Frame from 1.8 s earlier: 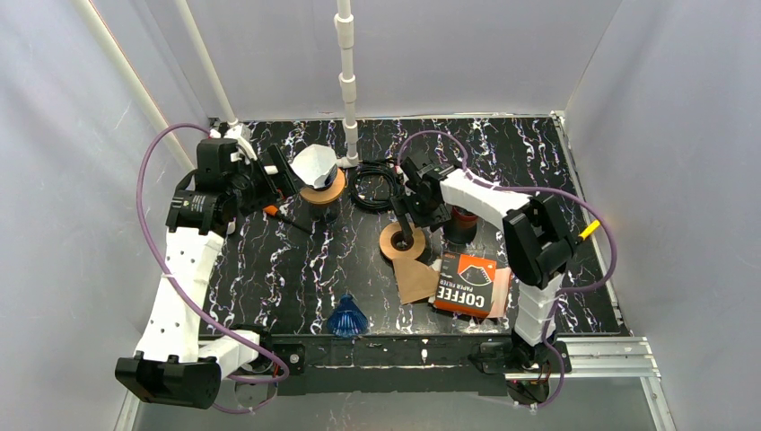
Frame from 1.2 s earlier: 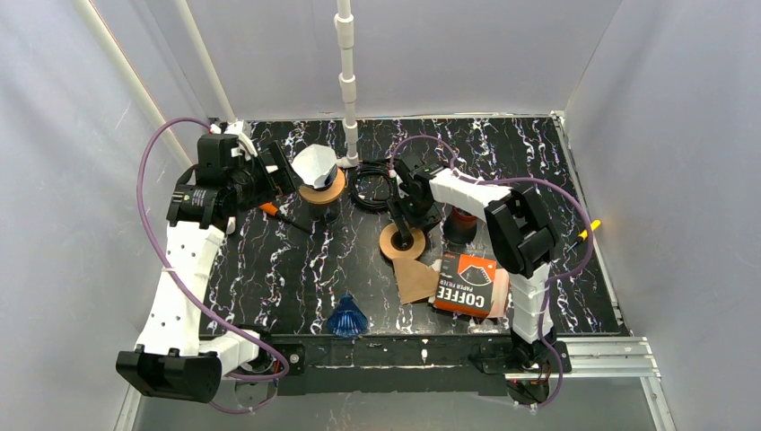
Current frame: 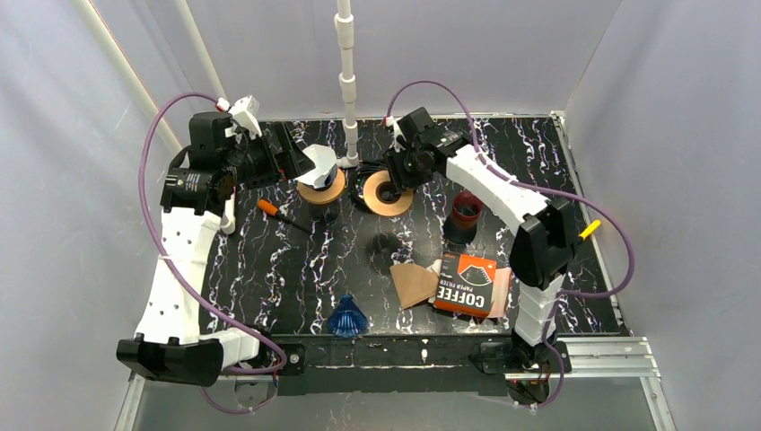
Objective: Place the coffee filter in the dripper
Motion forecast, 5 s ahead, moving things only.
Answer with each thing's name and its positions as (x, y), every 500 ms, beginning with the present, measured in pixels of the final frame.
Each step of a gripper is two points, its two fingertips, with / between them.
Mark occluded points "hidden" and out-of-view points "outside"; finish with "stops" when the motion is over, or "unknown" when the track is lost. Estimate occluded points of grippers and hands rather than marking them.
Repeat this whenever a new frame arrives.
wooden ring holder: (388, 193) (402, 180) (430, 186) (458, 193) (471, 197) (467, 200) stops
robot's left gripper: (281, 173)/(313, 163) (299, 171)/(330, 161) (333, 180)/(366, 177) (353, 180)/(387, 182) (355, 183)/(390, 186) (355, 183)/(390, 186) (355, 183)/(390, 186) (355, 183)/(390, 187) (355, 183)/(390, 187) (339, 201)/(370, 217) (333, 241)/(351, 272)
robot's right gripper: (394, 192)/(408, 186) (410, 178)/(424, 173) (451, 175)/(467, 173) (481, 194)/(497, 193) (478, 198)/(494, 198) (474, 201)/(489, 202) (476, 204)/(491, 205) (473, 205)/(496, 207) (472, 185)/(503, 187) (462, 175)/(492, 177) (442, 178)/(471, 178)

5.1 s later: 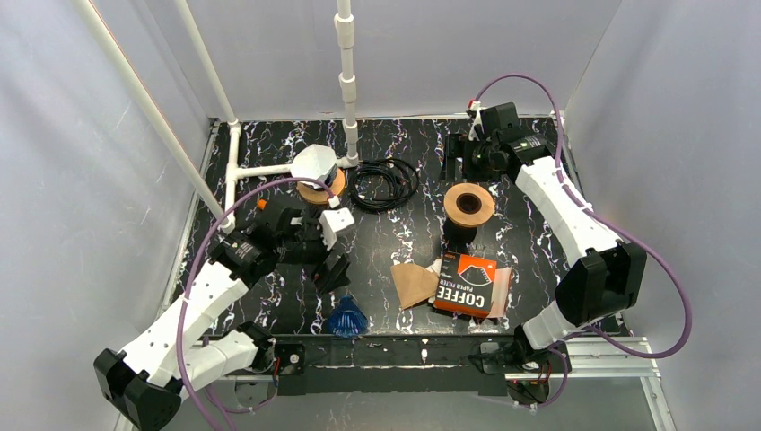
blue ribbed cone dripper: (347, 318) (347, 318) (347, 318) (350, 316) (350, 314) (349, 312) (356, 295) (370, 242) (379, 203) (383, 192) (386, 183)
robot's left gripper: (335, 249)/(351, 281) (343, 275)/(348, 311) (338, 288)/(344, 324) (344, 286)/(352, 310) (345, 290)/(351, 305) (346, 291)/(349, 299) (351, 284)/(351, 286) (360, 230)/(361, 232) (363, 187)/(364, 187) (367, 183)/(369, 183) (371, 182)/(373, 182)
robot's right gripper: (441, 178)/(470, 179) (441, 182)/(470, 183) (441, 181)/(470, 183) (441, 180)/(470, 182) (440, 180)/(469, 182) (440, 180)/(468, 182) (439, 179)/(468, 181) (433, 172)/(462, 173) (400, 182)/(427, 180) (388, 182)/(410, 180) (391, 182)/(399, 181)

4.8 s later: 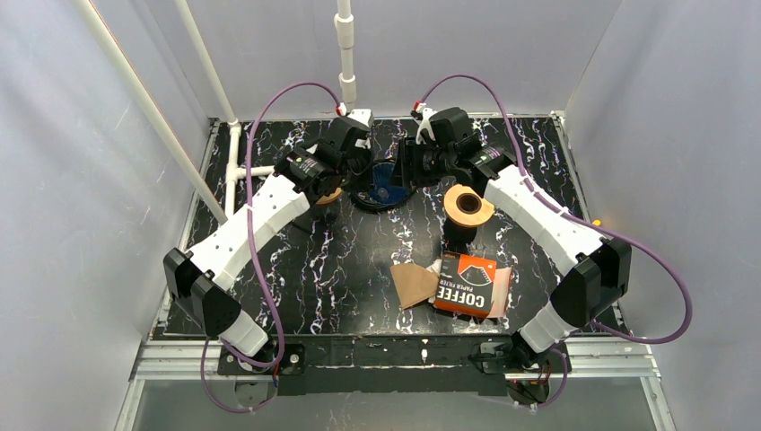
blue ribbed cone dripper: (385, 185) (388, 181) (392, 178) (408, 167) (451, 158) (475, 168) (476, 179) (472, 189) stops
robot's left gripper: (370, 181)/(372, 181) (370, 181)/(372, 181) (366, 176)/(396, 176) (374, 170)/(406, 178) (373, 168)/(404, 184) (375, 171)/(404, 191) (380, 172)/(408, 191) stops
robot's right gripper: (388, 183)/(402, 181) (395, 181)/(395, 181) (397, 178)/(397, 178) (416, 168)/(416, 168) (466, 157)/(466, 157) (491, 168)/(491, 168) (487, 190)/(487, 190) (484, 190)/(484, 190) (483, 196)/(483, 196) (480, 193)/(490, 196) (488, 195)/(498, 199)

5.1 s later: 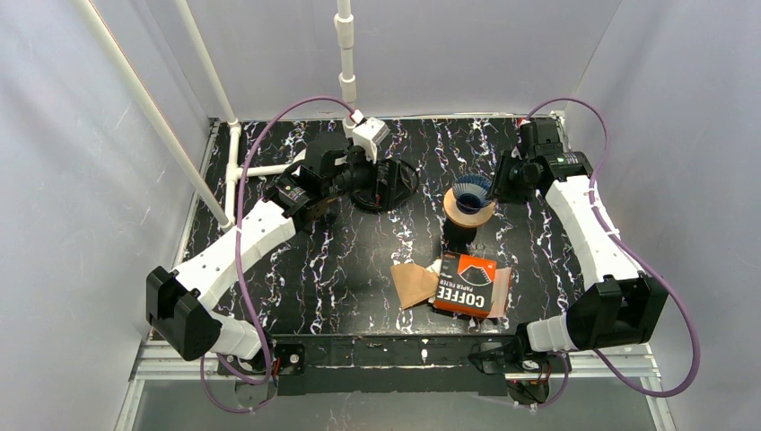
brown paper coffee filter: (413, 283) (413, 283) (413, 283) (413, 283) (413, 286) (413, 288) (409, 276) (406, 259) (398, 233) (400, 222) (401, 226)
robot's left gripper: (384, 176)/(413, 192) (385, 177)/(412, 197) (401, 216)/(412, 243) (416, 257)/(421, 283) (420, 260)/(422, 285) (418, 271)/(419, 282) (413, 277)/(413, 279) (413, 258)/(413, 260) (399, 226)/(399, 228) stops
robot's right gripper: (488, 196)/(499, 200) (484, 183)/(502, 188) (476, 170)/(502, 178) (477, 166)/(503, 174) (481, 166)/(507, 175) (486, 172)/(513, 181) (485, 172)/(512, 181) (481, 169)/(508, 178) (466, 155)/(492, 162) (430, 164)/(454, 164) (399, 203)/(416, 197)

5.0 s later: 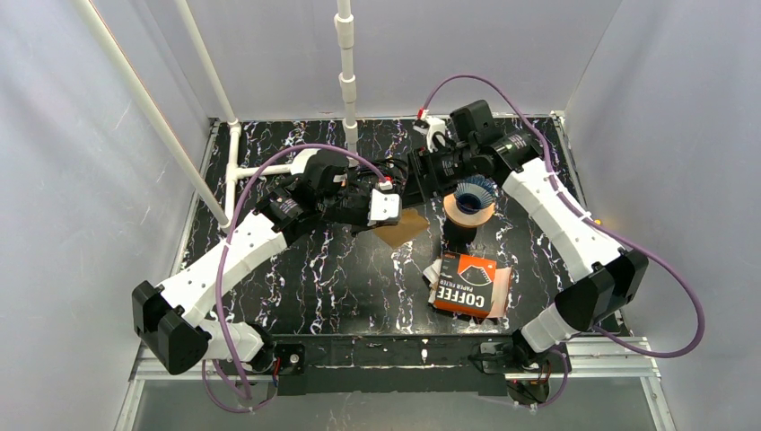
brown paper coffee filter: (401, 226) (400, 229) (400, 229) (402, 220) (409, 189) (440, 159) (468, 148) (481, 157) (480, 176) (474, 182) (472, 182)
robot's left gripper: (398, 222)/(398, 224) (397, 223)/(397, 225) (397, 223)/(397, 225) (396, 185)/(397, 231) (383, 162)/(404, 200) (376, 167)/(407, 187) (380, 186)/(412, 198) (371, 205)/(405, 215) (391, 186)/(426, 187) (416, 182)/(446, 171) (431, 186)/(458, 172)
robot's right gripper: (399, 205)/(416, 198) (395, 215)/(408, 211) (393, 224)/(397, 221) (399, 213)/(399, 213) (413, 187)/(413, 187) (443, 159)/(443, 159) (477, 147)/(477, 147) (488, 158)/(488, 158) (488, 180)/(488, 180) (479, 185)/(492, 186) (475, 185)/(489, 187)

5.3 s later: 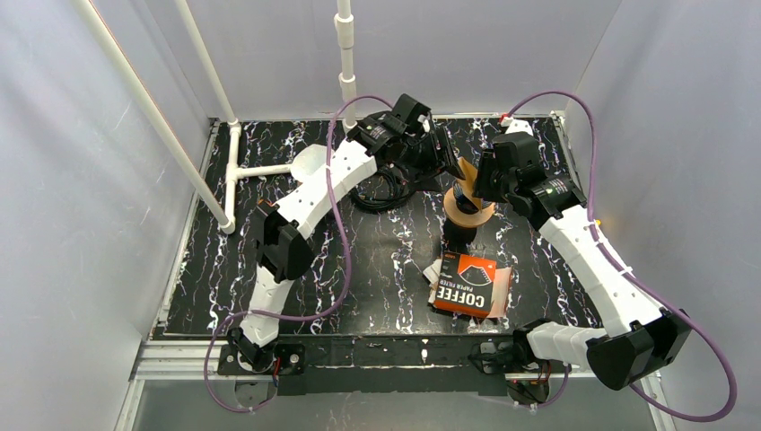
robot's left gripper: (443, 189)/(464, 178) (455, 185)/(459, 183) (455, 177)/(457, 177) (453, 180)/(454, 179) (451, 182)/(452, 181) (450, 184)/(451, 183) (453, 187)/(454, 187) (452, 187)/(453, 187) (451, 187)/(453, 187) (445, 190)/(455, 187) (439, 193)/(453, 188)
robot's right gripper: (475, 185)/(488, 187) (480, 184)/(489, 186) (489, 181)/(499, 183) (498, 180)/(511, 185) (494, 187)/(510, 193) (485, 185)/(507, 194) (478, 184)/(504, 196) (491, 183)/(514, 194) (492, 183)/(515, 195) (485, 195)/(506, 207) (481, 200)/(501, 214)

